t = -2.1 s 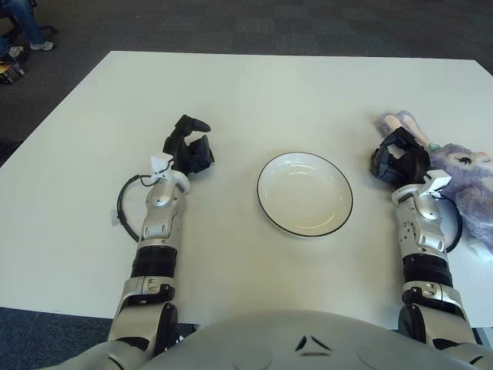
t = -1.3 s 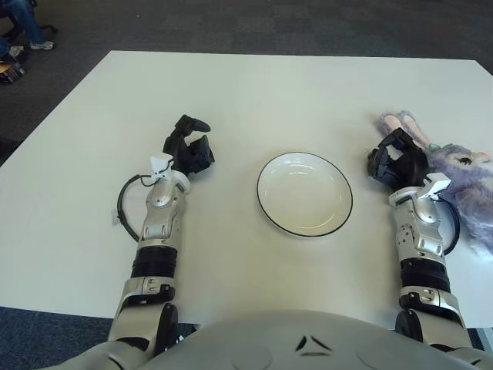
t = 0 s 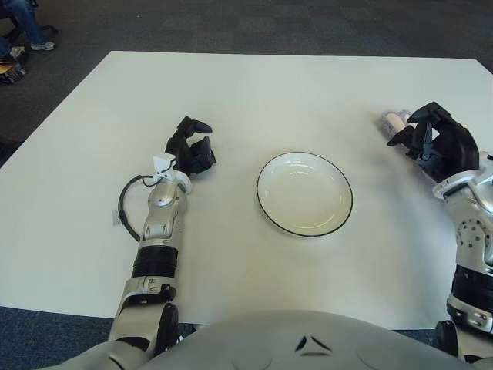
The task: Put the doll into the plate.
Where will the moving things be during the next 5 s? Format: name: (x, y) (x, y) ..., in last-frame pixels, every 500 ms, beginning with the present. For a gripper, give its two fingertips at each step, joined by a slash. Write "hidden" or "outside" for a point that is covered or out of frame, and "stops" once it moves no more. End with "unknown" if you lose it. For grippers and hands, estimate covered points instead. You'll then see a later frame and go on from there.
right: (426, 123)/(408, 120) (430, 119)/(423, 106) (422, 134)/(441, 92) (433, 138)/(454, 81) (445, 143)/(462, 79) (466, 159)/(470, 91) (481, 175)/(471, 107) (476, 183)/(464, 121) (464, 184)/(455, 126) (461, 182)/(456, 124) (460, 182)/(456, 126)

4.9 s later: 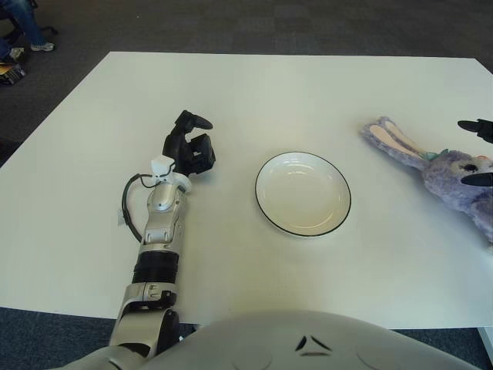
right: (461, 180)/(458, 123) (456, 191)/(449, 135) (450, 200)/(442, 145) (443, 204)/(437, 151) (441, 205)/(437, 153) (440, 205)/(436, 154) (439, 202)/(439, 156) (438, 197)/(445, 160) (439, 195)/(446, 163) stops

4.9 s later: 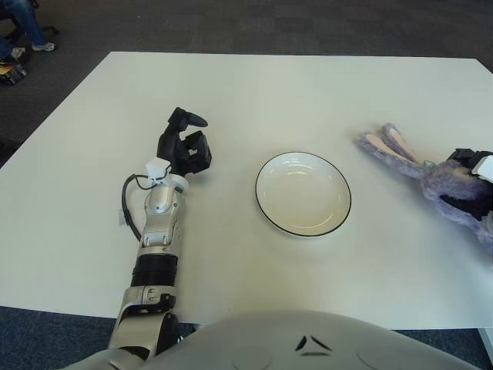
purple plush rabbit doll: (468, 194) (468, 190) (458, 181) (440, 168) (422, 154) (404, 140) (374, 137) (348, 136) (324, 136) (309, 138) (304, 139)
right: (440, 197)/(444, 166) (441, 191)/(443, 160) (434, 180)/(433, 146) (419, 170)/(411, 133) (403, 160)/(389, 119) (387, 150)/(367, 106) (359, 149)/(337, 106) (336, 148)/(311, 104) (314, 149)/(287, 105) (299, 152)/(272, 110) (292, 154)/(265, 113)

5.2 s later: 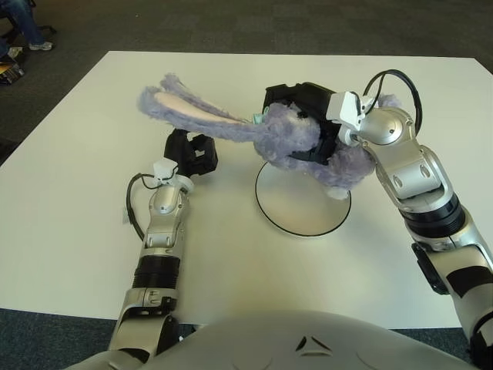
purple plush rabbit doll: (302, 140) (307, 144) (308, 146) (310, 147) (308, 150) (297, 166) (297, 164) stops
right: (289, 155)/(263, 114) (293, 160)/(266, 121) (290, 163)/(265, 122) (293, 162)/(260, 120) (300, 160)/(254, 121) (307, 155)/(256, 119) (313, 149)/(259, 119) (336, 125)/(283, 97) (373, 104)/(324, 67) (405, 66)/(362, 17) (401, 68)/(359, 22)

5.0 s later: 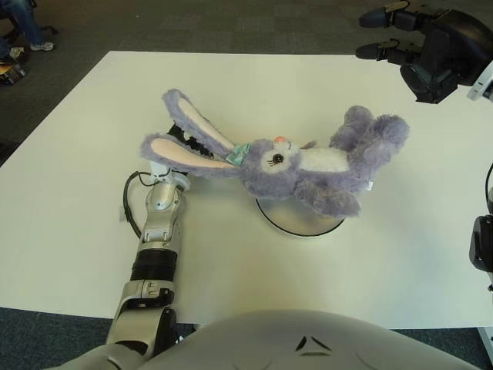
right: (401, 68)/(359, 22) (409, 59)/(381, 40) (409, 76)/(397, 73) (403, 92)/(395, 88) (387, 118)/(377, 112) (375, 129)/(366, 123) (365, 138)/(356, 131) (359, 143)/(351, 137) (358, 143)/(350, 137) stops

